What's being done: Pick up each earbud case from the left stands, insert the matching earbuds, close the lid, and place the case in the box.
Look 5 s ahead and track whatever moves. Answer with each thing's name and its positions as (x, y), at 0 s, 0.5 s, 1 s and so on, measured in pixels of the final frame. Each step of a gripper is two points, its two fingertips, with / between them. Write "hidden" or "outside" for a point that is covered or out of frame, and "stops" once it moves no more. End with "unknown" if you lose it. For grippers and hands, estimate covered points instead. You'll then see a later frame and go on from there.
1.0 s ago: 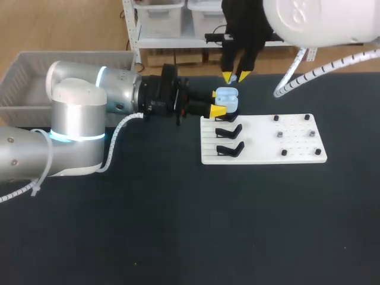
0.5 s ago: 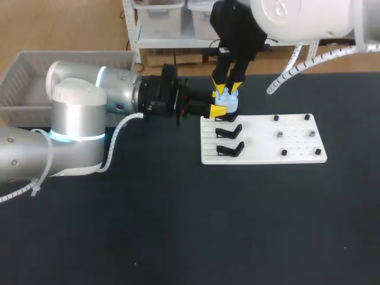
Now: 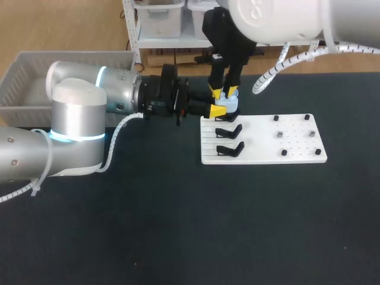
robot's right gripper: (218, 98)/(225, 96) (219, 96)/(225, 95) (219, 96)/(226, 94) (220, 96)/(226, 94) (219, 97)/(225, 96) (219, 98)/(225, 97) (208, 95)/(234, 91) (220, 77)/(259, 74) (231, 80)/(270, 82) (230, 93)/(268, 91) (230, 71)/(270, 72)

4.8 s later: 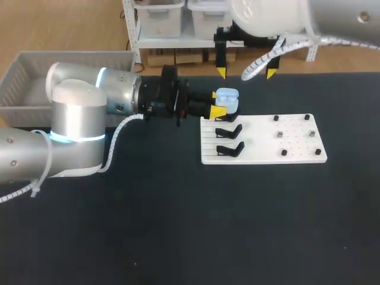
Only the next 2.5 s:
light blue earbud case: (227, 101) (227, 101) (227, 101) (227, 103) (226, 101) (190, 68)
robot's left gripper: (226, 102)/(226, 109) (226, 102)/(226, 109) (226, 102)/(226, 109) (226, 102)/(226, 109) (226, 102)/(226, 109) (193, 68)/(193, 74)
robot's right gripper: (227, 76)/(267, 77) (229, 70)/(267, 73) (230, 83)/(267, 86) (229, 94)/(267, 96) (228, 73)/(268, 76) (240, 55)/(283, 59)

